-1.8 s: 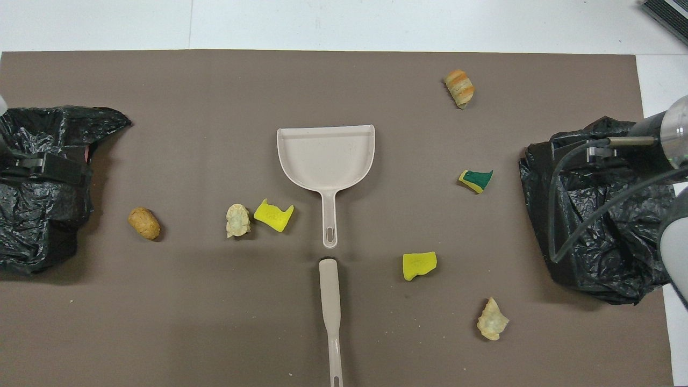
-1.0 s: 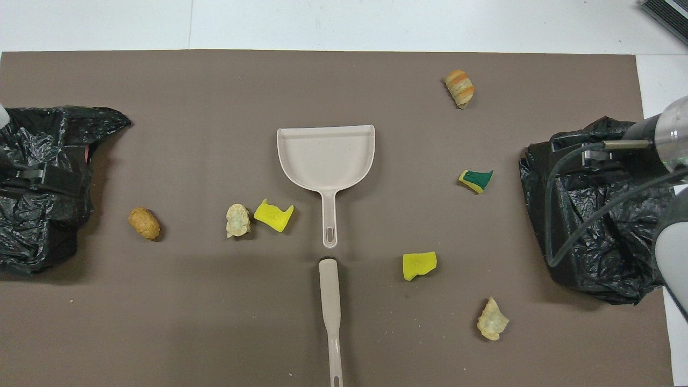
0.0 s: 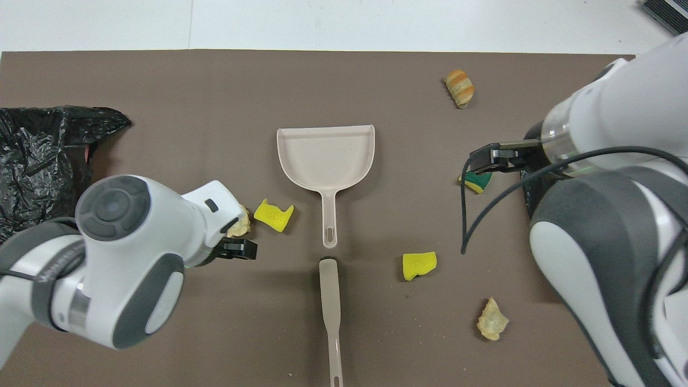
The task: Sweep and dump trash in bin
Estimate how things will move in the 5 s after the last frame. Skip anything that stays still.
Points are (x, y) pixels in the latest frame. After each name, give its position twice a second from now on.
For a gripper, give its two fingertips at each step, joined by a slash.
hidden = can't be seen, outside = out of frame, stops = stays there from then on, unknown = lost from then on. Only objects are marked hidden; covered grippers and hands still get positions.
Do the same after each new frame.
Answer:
beige dustpan: (327, 172) (327, 172) (327, 172) (327, 172) (327, 172) (323, 172) (331, 156) (347, 149) (353, 158) (352, 174) (348, 192)
beige hand brush: (332, 325) (332, 325) (332, 325) (332, 325) (332, 325) (318, 322) (288, 304) (242, 274) (171, 251) (114, 242) (124, 248)
brown oval nugget: hidden (144, 223) (144, 223) (144, 223) (144, 223) (144, 223) (144, 223) (144, 223) (144, 223) (144, 223) (162, 219)
robot's left gripper: (245, 253)/(199, 249) (319, 311)/(277, 307) (354, 353)/(313, 349) (346, 354)/(318, 351) (336, 351)/(325, 350) (325, 347)/(314, 347) (300, 330)/(288, 330) (256, 300)/(244, 301) (190, 266)/(178, 270) (120, 265)/(107, 269) (132, 273)/(120, 275)
robot's right gripper: (534, 167)/(479, 168) (438, 178)/(390, 180) (384, 186)/(340, 190) (354, 194)/(314, 200) (347, 207)/(312, 214) (341, 210)/(321, 214) (348, 201)/(334, 204) (395, 172)/(385, 182) (400, 170)/(395, 184) (403, 168)/(401, 182) (392, 185)/(393, 199)

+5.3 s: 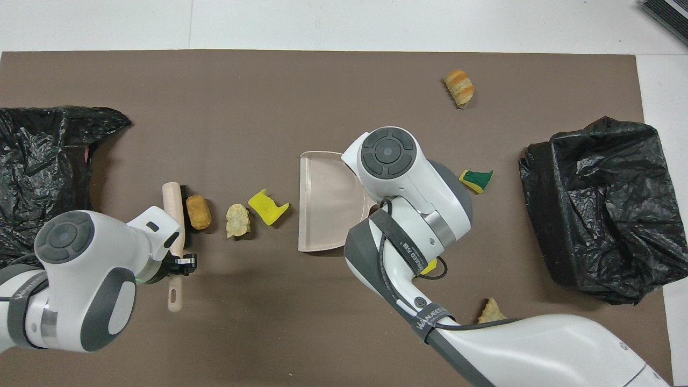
beige dustpan: (346, 201) (346, 201) (346, 201) (353, 190) (375, 165) (465, 151) (569, 149) (664, 193) (680, 201) (670, 214) (674, 221)
beige hand brush: (174, 246) (237, 244) (294, 233) (289, 221) (257, 231) (285, 281) (312, 313) stops
brown oval nugget: (198, 212) (255, 198) (305, 190) (329, 179) (354, 154) (444, 139) (549, 139) (644, 185) (653, 196) (608, 209) (581, 217)
pale pastry piece: (238, 220) (263, 225) (329, 210) (343, 203) (370, 180) (462, 167) (568, 168) (669, 211) (679, 219) (638, 228) (601, 239)
notched yellow sponge piece: (268, 207) (292, 215) (329, 190) (356, 174) (382, 148) (475, 132) (581, 130) (675, 172) (684, 183) (653, 189) (626, 203)
robot's left gripper: (184, 269)/(173, 271) (248, 267)/(238, 268) (306, 258)/(295, 258) (306, 244)/(295, 247) (271, 255)/(259, 258) (303, 310)/(291, 312) (322, 336)/(310, 338) (326, 313)/(291, 322) (270, 250)/(228, 258) (195, 208)/(149, 212) (138, 195)/(87, 195)
robot's right gripper: (392, 191)/(392, 205) (392, 191)/(392, 205) (392, 191)/(393, 204) (402, 183)/(401, 197) (432, 160)/(432, 174) (531, 135)/(530, 151) (646, 140)/(646, 157) outside outside outside outside

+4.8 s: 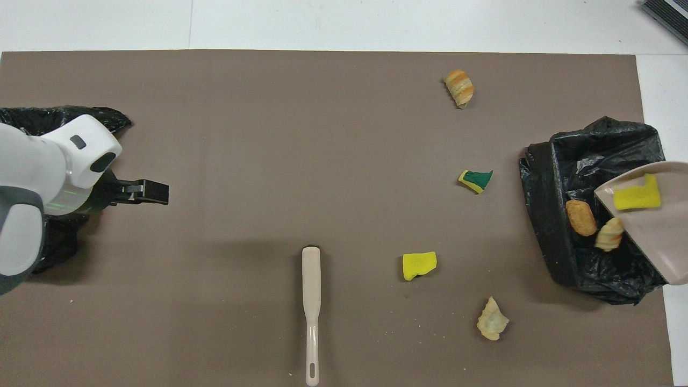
beige dustpan: (671, 221) (678, 221) (681, 222) (649, 206) (558, 166) (475, 114) (380, 91) (337, 118) (315, 141) (313, 147) (313, 147)
pale pastry piece: (609, 234) (593, 244) stops
notched yellow sponge piece: (638, 193) (613, 212) (612, 222) hidden (616, 235) stops
robot's left gripper: (163, 197)/(115, 199) (117, 195)/(62, 193) (111, 194)/(55, 192) (110, 194)/(54, 192) (114, 194)/(58, 191) (107, 193)/(51, 191) (102, 192)/(46, 191) (102, 192)/(46, 191) (102, 192)/(46, 191) (102, 192)/(46, 191) (112, 191)/(56, 188)
robot's right gripper: outside outside outside outside (652, 179)/(645, 198) (520, 157)/(504, 167) (407, 137)/(391, 140) (338, 159)/(324, 160) (322, 180)/(308, 180) (328, 182)/(292, 182) (338, 195)/(293, 193)

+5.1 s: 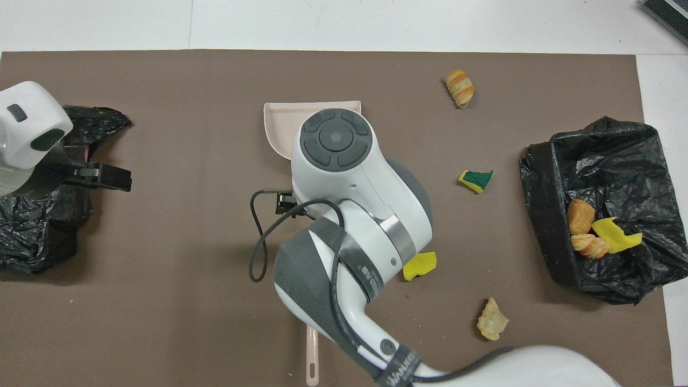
beige dustpan: (313, 147) (313, 147) (313, 147) (313, 147) (313, 147) (312, 145) (291, 136) (264, 143) (254, 176) (273, 213) (305, 248)
beige hand brush: (312, 315) (312, 315) (312, 315) (312, 315) (312, 315) (319, 313) (363, 310) (451, 321) (502, 337) (502, 342) (470, 316)
robot's left gripper: (126, 183)/(70, 180) (199, 160)/(145, 157) (275, 164)/(230, 155) (314, 166)/(274, 159) (328, 183)/(293, 177) (314, 186)/(300, 184) (280, 177)/(266, 172) (221, 178)/(210, 167) (192, 193)/(189, 178) (221, 227)/(220, 212) (254, 253)/(254, 238)
robot's right gripper: (343, 214)/(297, 212) (343, 308)/(297, 307) (343, 350)/(300, 351) (335, 351)/(294, 351) (321, 362)/(297, 362) (315, 362)/(303, 361) (355, 362)/(342, 360) (442, 374)/(429, 368) outside/(478, 380) outside (461, 363)/(449, 357)

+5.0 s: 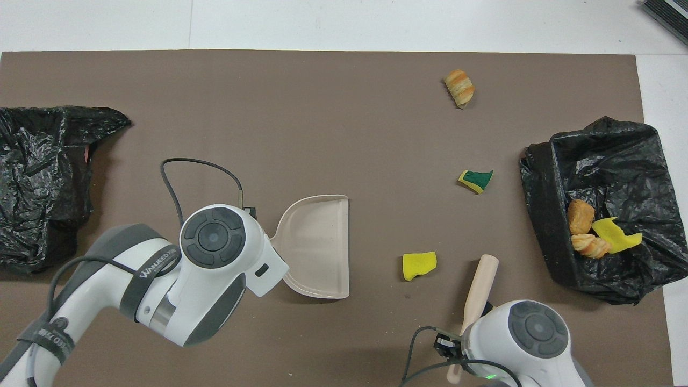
beige dustpan: (304, 247) (323, 257) (326, 255) (327, 254) (329, 254) (332, 254) (338, 264) stops
beige hand brush: (473, 318) (410, 271) (358, 254) (375, 257) (426, 261) (451, 268) (411, 268) (386, 254) (420, 227) (441, 253) (419, 294)
yellow sponge piece: (419, 264) (379, 247) (332, 235) (331, 234) (334, 234) (334, 233) (339, 244) stops
pointed pale pastry piece: hidden hidden hidden hidden (409, 271) (409, 271) (398, 275) (398, 274) (400, 275) (399, 275) (393, 275)
robot's left gripper: (252, 252)/(253, 238) (271, 265)/(271, 250) (279, 267)/(278, 253) (279, 267)/(279, 252) (280, 267)/(279, 253) (281, 268)/(280, 254) (287, 281)/(285, 267) stops
robot's right gripper: (463, 365)/(451, 359) (406, 319)/(395, 315) (356, 301)/(345, 299) (369, 307)/(357, 305) (427, 314)/(414, 312) (461, 319)/(449, 318) (413, 315)/(401, 314) (389, 301)/(377, 300) (429, 272)/(417, 272) (462, 299)/(450, 301) (442, 349)/(430, 352)

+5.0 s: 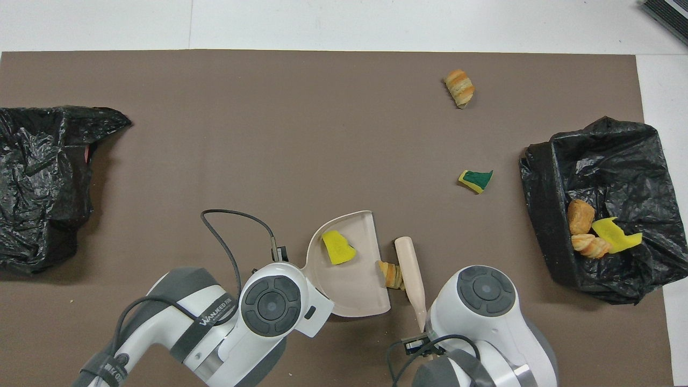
beige dustpan: (339, 268) (339, 268) (329, 247) (327, 233) stops
beige hand brush: (416, 298) (399, 278) (439, 210) (470, 137) (487, 91) (488, 74) (491, 72) (487, 90) (466, 127) (426, 171) (378, 216)
yellow sponge piece: (339, 247) (339, 247) (325, 227) (320, 212) stops
pointed pale pastry piece: (392, 275) (358, 276) (349, 252) (347, 235) (347, 233) (347, 233) (346, 233) (346, 232) (345, 231) (340, 234) (330, 241)
striped orange pastry: (459, 88) (459, 88) (459, 88) (459, 88) (459, 88) (459, 88) (459, 88) (459, 90) (442, 121) (404, 163) (356, 205)
robot's left gripper: (287, 285)/(285, 271) (286, 284)/(284, 270) (276, 266)/(272, 253) (280, 257)/(275, 244) stops
robot's right gripper: (436, 349)/(424, 352) (413, 327)/(402, 328) (458, 261)/(446, 264) (504, 178)/(492, 184) (531, 115)/(521, 123) (528, 92)/(520, 101) (532, 89)/(524, 98) (520, 112)/(511, 120) (491, 164)/(481, 169) (454, 212)/(444, 215) (400, 259)/(389, 262)

